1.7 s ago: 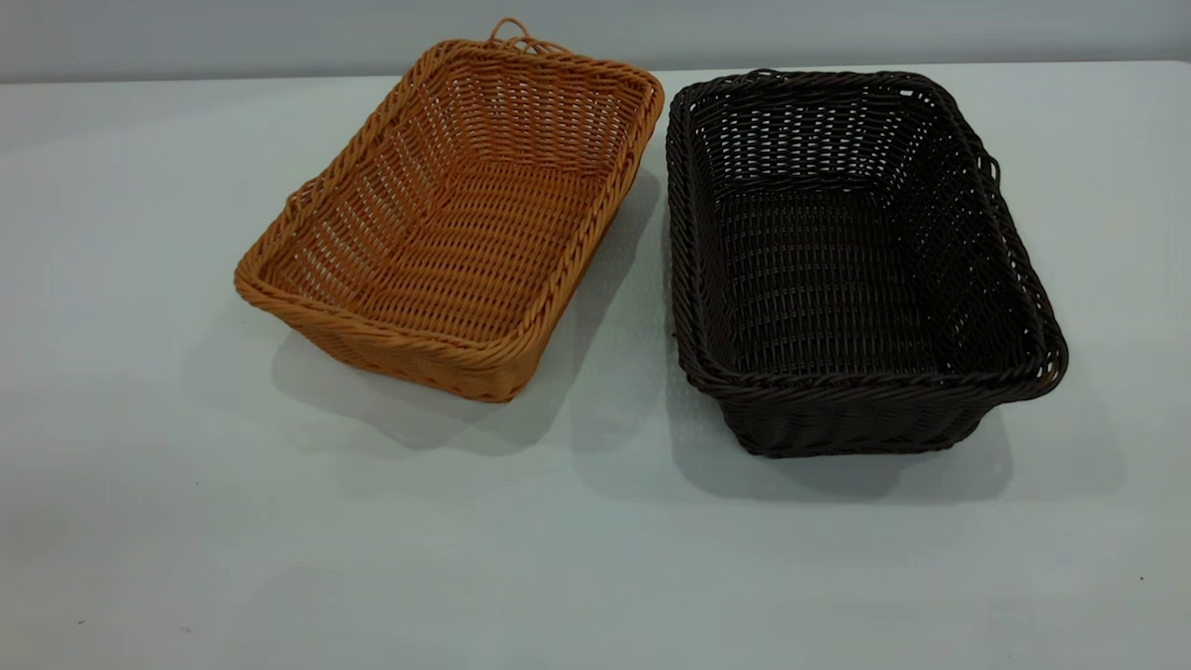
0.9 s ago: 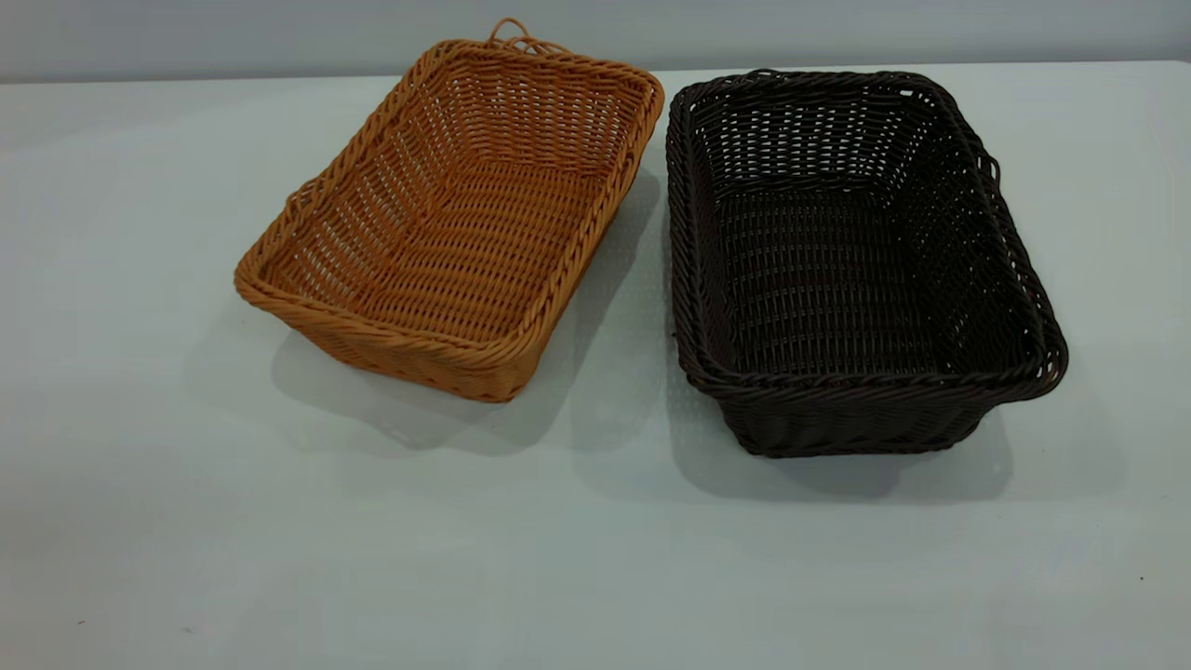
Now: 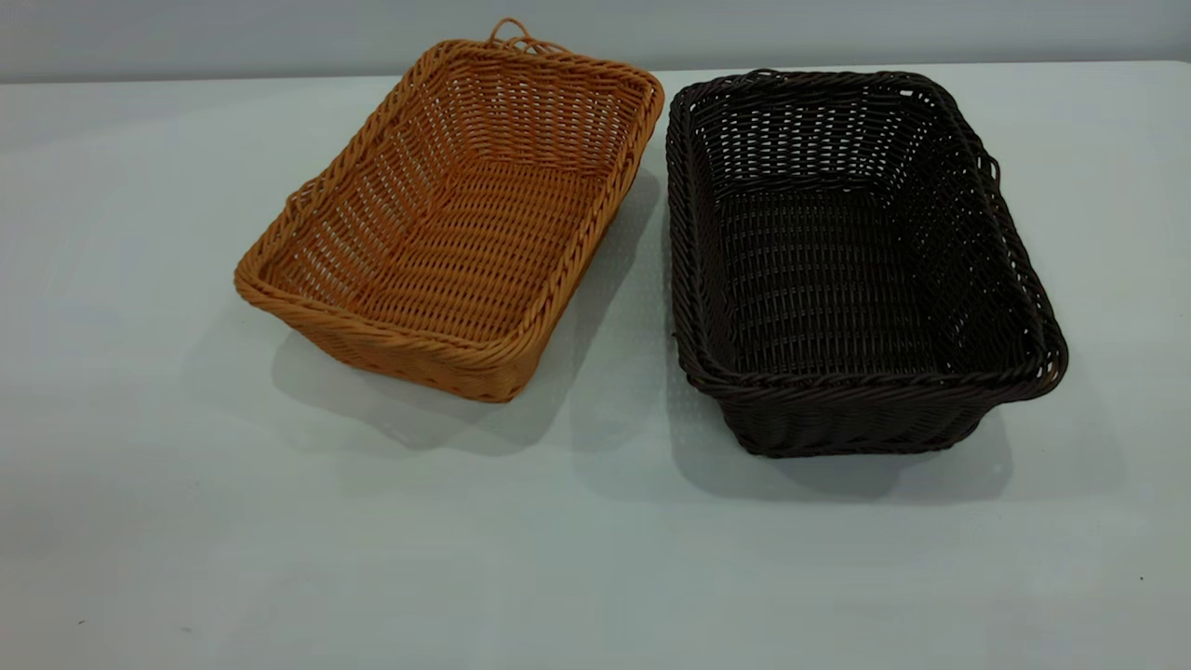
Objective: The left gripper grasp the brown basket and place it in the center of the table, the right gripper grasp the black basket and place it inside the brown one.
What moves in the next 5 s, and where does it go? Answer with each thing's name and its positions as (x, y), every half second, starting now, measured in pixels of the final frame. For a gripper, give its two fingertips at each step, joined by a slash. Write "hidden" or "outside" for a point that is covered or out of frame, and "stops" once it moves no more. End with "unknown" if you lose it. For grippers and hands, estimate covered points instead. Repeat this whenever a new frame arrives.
brown wicker basket: (456, 222) (456, 222) (456, 222) (456, 222) (456, 222) (456, 222) (465, 205) (453, 93) (446, 48) (444, 45) (445, 65)
black wicker basket: (854, 262) (854, 262) (854, 262) (854, 262) (854, 262) (854, 262) (854, 262) (854, 262) (854, 262) (854, 262) (878, 236)
robot's left gripper: outside outside outside outside (253, 58)/(328, 70) (331, 150)/(389, 160) (370, 176)/(383, 179) outside outside stops
robot's right gripper: outside outside outside outside outside outside outside (1053, 209)/(1146, 318) (890, 360)/(973, 449) (867, 382)/(932, 466) (923, 385)/(969, 438)

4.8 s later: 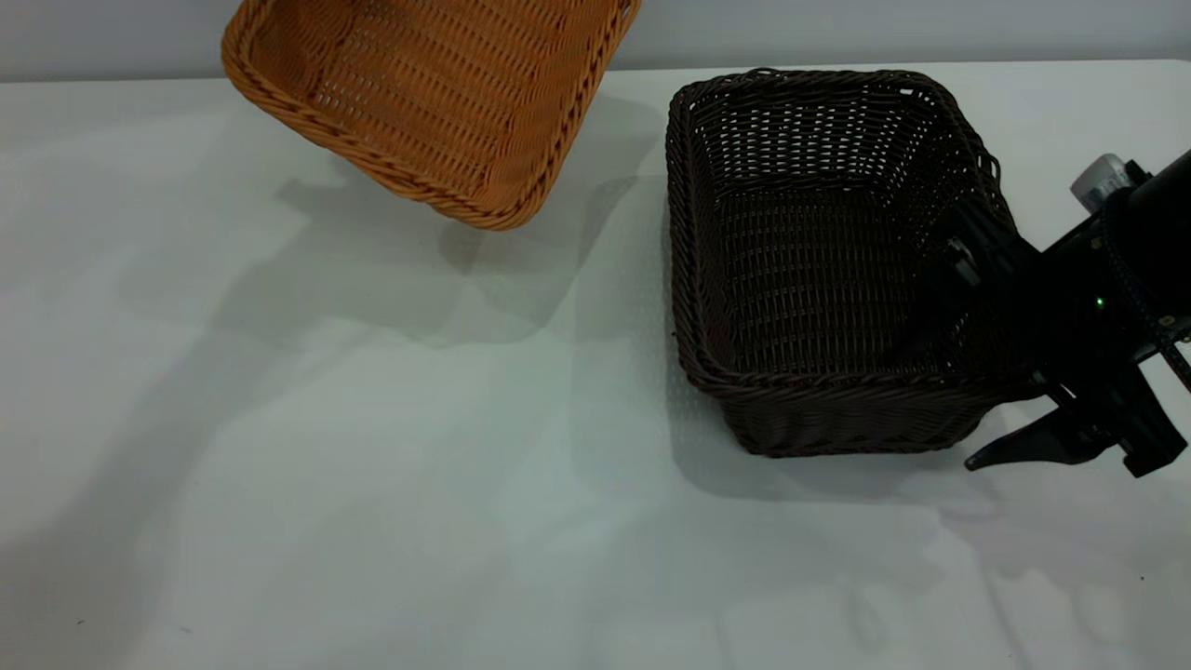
brown wicker basket: (443, 43) (450, 113) (458, 182) (465, 252) (604, 317) (612, 293) (612, 281) (612, 281) (612, 281) (612, 281) (605, 266)
black wicker basket: (854, 262) (928, 179) (1002, 96) (1076, 13) (1059, 14) (1052, 15) (1021, 18) (862, 66) (661, 144) (630, 180) (609, 167)
robot's left gripper: outside outside outside (454, 101)/(456, 109) (621, 183)/(620, 194) (628, 137)/(630, 193) outside outside outside outside outside
robot's right gripper: (904, 380)/(965, 452) (953, 329)/(966, 344) (1122, 244)/(1134, 257) outside outside outside outside (1063, 43)/(1077, 52) (907, 79)/(922, 82) (872, 135)/(886, 138) (853, 119)/(868, 123)

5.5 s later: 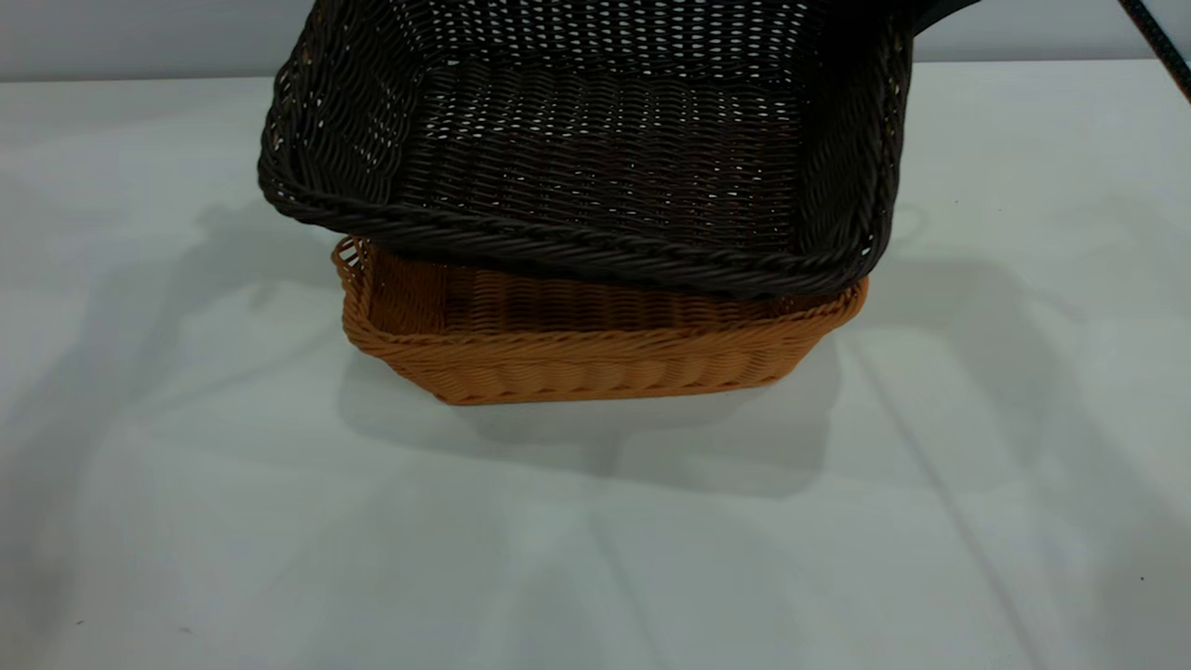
black wicker basket: (590, 115) (564, 162) (589, 195) (595, 203) stops
robot's left gripper: outside outside/(297, 6) outside/(297, 9) outside/(297, 9) outside outside outside stops
robot's right gripper: (829, 54)/(843, 57) (792, 127)/(805, 130) (804, 148)/(818, 149) (818, 149)/(832, 148) (819, 111)/(894, 99) outside outside stops

